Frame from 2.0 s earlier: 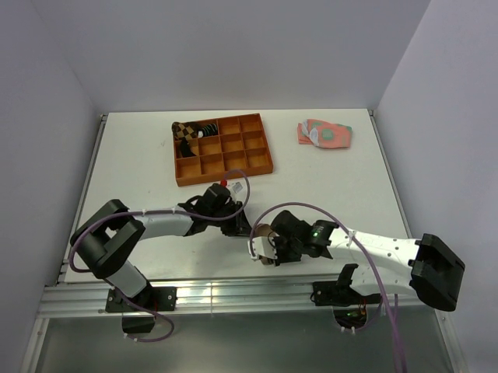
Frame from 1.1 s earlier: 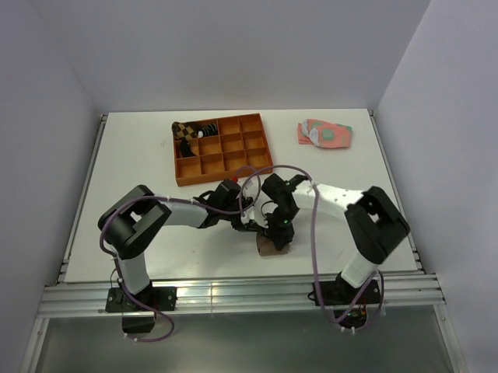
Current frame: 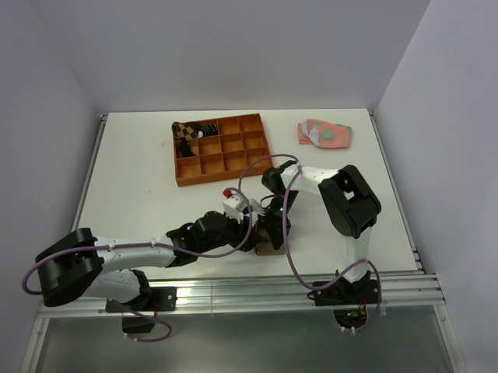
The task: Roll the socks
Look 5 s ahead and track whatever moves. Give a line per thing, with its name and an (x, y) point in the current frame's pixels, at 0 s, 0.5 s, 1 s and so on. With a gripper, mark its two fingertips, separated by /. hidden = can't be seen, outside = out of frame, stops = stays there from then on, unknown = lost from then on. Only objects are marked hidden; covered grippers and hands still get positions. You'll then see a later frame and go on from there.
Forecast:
robot's left gripper: (255, 232)/(263, 237) (260, 236)/(269, 243) (265, 241)/(273, 248) (270, 246)/(270, 246) (271, 249)/(271, 249) (272, 249)/(272, 249) (273, 249)/(273, 249) (269, 251)/(269, 251) (275, 250)/(275, 250) (269, 247)/(269, 247) (266, 245)/(266, 245)
robot's right gripper: (276, 248)/(275, 246) (275, 248)/(275, 246) (275, 248)/(275, 246) (274, 247)/(275, 242) (271, 229)/(274, 221) (266, 228)/(269, 220) (266, 228)/(267, 225) (273, 223)/(273, 222) (276, 210)/(277, 209) (283, 212)/(286, 205) (282, 244)/(282, 226)

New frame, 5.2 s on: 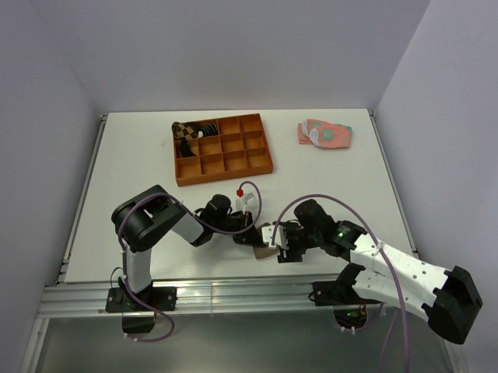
brown sock: (268, 242) (268, 242) (267, 241) (268, 244) (267, 240) (268, 238) (269, 238) (271, 237) (275, 235) stops
robot's left gripper: (265, 245)/(265, 245) (264, 245)/(264, 245) (259, 242)/(262, 242) (244, 233)/(249, 233) (236, 240)/(243, 242) (251, 232)/(259, 236) (258, 235)/(265, 239) (268, 235)/(268, 235) (271, 233)/(271, 233) stops
robot's right gripper: (278, 256)/(275, 236) (272, 258)/(269, 241) (267, 249)/(266, 242) (273, 252)/(272, 246) (269, 243)/(269, 239) (269, 243)/(269, 239) (269, 242)/(269, 239) (273, 240)/(276, 232) (280, 227)/(284, 216) (288, 226)/(293, 212) (288, 235)/(291, 217)

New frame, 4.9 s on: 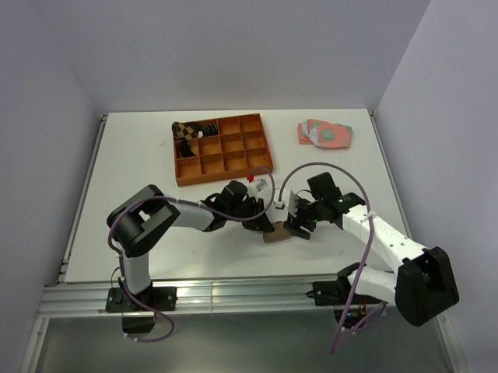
brown sock: (277, 232) (277, 232) (277, 232) (275, 231) (273, 230) (271, 228) stops
robot's left gripper: (273, 230)/(273, 230) (272, 230)/(272, 230) (272, 229)/(272, 229) (272, 229)/(272, 229) (272, 229)/(272, 229) (268, 226)/(270, 226) (242, 223)/(249, 218) (259, 229)/(266, 220) (267, 229)/(272, 219) (267, 232)/(274, 220) (272, 228)/(278, 217)
robot's right gripper: (289, 234)/(292, 216) (286, 233)/(288, 215) (286, 237)/(288, 218) (283, 243)/(283, 224) (280, 237)/(280, 223) (279, 233)/(280, 226) (276, 229)/(278, 222) (276, 228)/(278, 222) (280, 229)/(281, 223) (279, 224)/(281, 218) (280, 224)/(283, 218)

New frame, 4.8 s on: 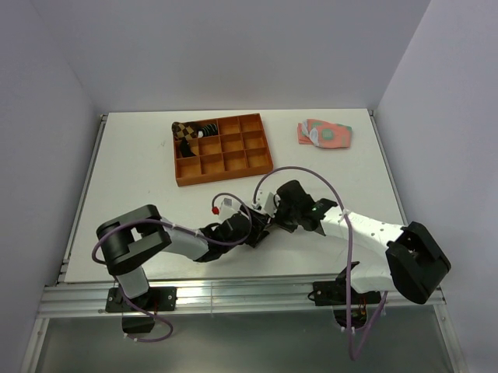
brown sock: (272, 225) (275, 227) (276, 228) (276, 228) (273, 228) (270, 226) (267, 221) (264, 208) (265, 196) stops
robot's left gripper: (268, 231)/(275, 219) (276, 230)/(281, 219) (278, 230)/(283, 219) (278, 228)/(284, 216) (276, 225)/(281, 214) (276, 222)/(279, 216) (262, 209)/(265, 205) (264, 190)/(267, 188) (268, 177)/(272, 176) stops
robot's right gripper: (278, 224)/(281, 218) (283, 229)/(285, 222) (286, 229)/(287, 223) (286, 230)/(287, 224) (277, 236)/(278, 229) (276, 237)/(277, 230) (270, 209)/(275, 191) (270, 206)/(272, 196) (265, 198)/(267, 191) (262, 195)/(264, 189) (261, 198)/(263, 193)

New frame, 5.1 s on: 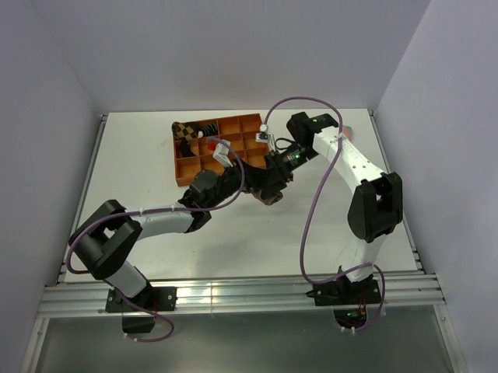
brown sock: (268, 194) (267, 194) (266, 191) (265, 187) (264, 184) (264, 184) (265, 184) (265, 183) (264, 183) (262, 185) (257, 189)
robot's left gripper: (270, 173)/(274, 172) (268, 170)/(272, 169) (249, 163)/(256, 160) (233, 177)/(241, 171) (250, 191)/(257, 184) (255, 184)/(262, 177) (256, 184)/(263, 176) (256, 183)/(263, 175) (255, 186)/(263, 179) (253, 189)/(261, 178) (247, 191)/(255, 178)

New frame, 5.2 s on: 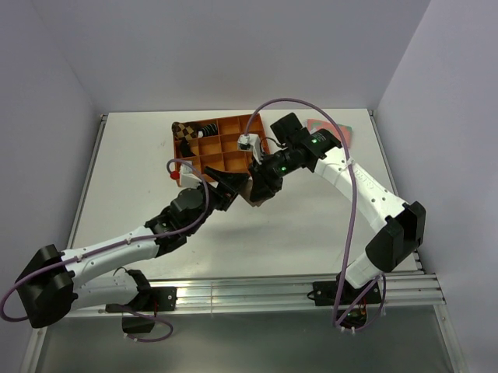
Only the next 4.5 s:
brown sock: (255, 191) (253, 192) (252, 193) (251, 188) (253, 186) (254, 187) (254, 188) (252, 189) (246, 184) (231, 168)
robot's left gripper: (240, 187)/(247, 174) (241, 187)/(248, 174) (241, 193)/(249, 180) (232, 196)/(241, 179) (241, 196)/(250, 179) (246, 191)/(253, 177) (250, 186)/(253, 180) (251, 185)/(253, 181) (246, 181)/(248, 177) (226, 165)/(228, 161)
robot's right gripper: (251, 198)/(253, 194) (251, 200)/(252, 196) (253, 197)/(255, 192) (255, 191)/(257, 187) (253, 191)/(255, 187) (251, 195)/(253, 190) (251, 197)/(253, 192) (252, 197)/(255, 193) (254, 197)/(262, 185) (275, 180)/(285, 167)

